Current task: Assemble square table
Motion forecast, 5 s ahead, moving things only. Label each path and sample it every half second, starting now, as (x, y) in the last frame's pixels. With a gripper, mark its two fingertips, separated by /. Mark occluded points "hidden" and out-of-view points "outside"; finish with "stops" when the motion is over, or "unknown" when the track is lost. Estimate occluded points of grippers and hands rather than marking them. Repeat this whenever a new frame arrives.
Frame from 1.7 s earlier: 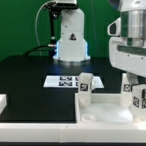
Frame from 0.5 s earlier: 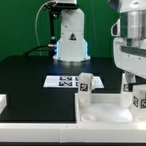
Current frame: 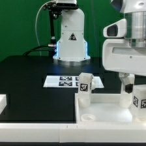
gripper: (132, 93)/outside (132, 93)/outside (129, 95)/outside (137, 94)/outside (137, 94)/outside (144, 94)/outside (132, 94)/outside (129, 94)/outside (136, 94)/outside (139, 94)/outside (143, 94)/outside

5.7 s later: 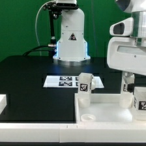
gripper: (134, 92)/outside (128, 95)/outside (136, 96)/outside (137, 96)/outside (140, 96)/outside (143, 96)/(144, 100) (136, 92)/outside (129, 94)/outside (136, 95)/outside (140, 95)/outside (143, 96)/outside

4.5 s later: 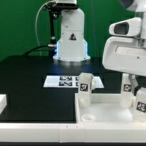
gripper: (140, 95)/outside (143, 96)/outside outside (135, 92)/outside (130, 92)/outside (129, 97)/outside (136, 98)/outside (136, 97)/outside (139, 96)/(145, 101) (143, 96)/(143, 100) (141, 93)/(144, 99)

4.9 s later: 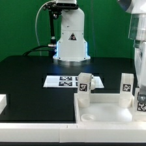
gripper: (142, 95)/(143, 100) (139, 67)/(145, 71) (139, 68)/(145, 72) (116, 54)/(125, 54) (108, 55)/(124, 54) (97, 58)/(117, 58) (92, 60)/(114, 61) (91, 61)/(114, 62) (81, 64)/(101, 65) (81, 72)/(103, 72) (82, 73)/(105, 74)

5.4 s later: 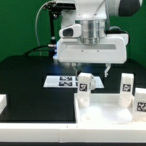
white table leg with tags: (90, 82) (90, 82) (90, 82) (90, 82) (90, 82) (90, 82) (85, 80) (63, 76) (55, 77) (48, 78) (41, 78)
gripper: (81, 77)/(102, 77) (84, 78)/(105, 78) (83, 78)/(104, 78) (81, 79)/(101, 79) (83, 81)/(102, 81) (82, 83)/(98, 83) (82, 82)/(90, 81) (60, 78)/(67, 75) (54, 81)/(58, 77) (53, 79)/(54, 75) (45, 78)/(40, 74)

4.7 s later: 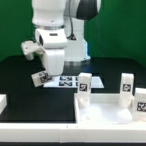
white table leg with tags: (44, 78) (38, 78) (38, 81) (41, 88) (40, 89) stops
gripper: (49, 78)/(47, 74) (43, 78)/(37, 74) (43, 81)/(35, 78) (46, 88)/(39, 84) (47, 90)/(36, 82) (47, 82)/(32, 70) (42, 78)/(34, 64) (25, 74)/(31, 63) (22, 73)/(35, 65) (18, 72)/(40, 71) (20, 71)/(43, 73)

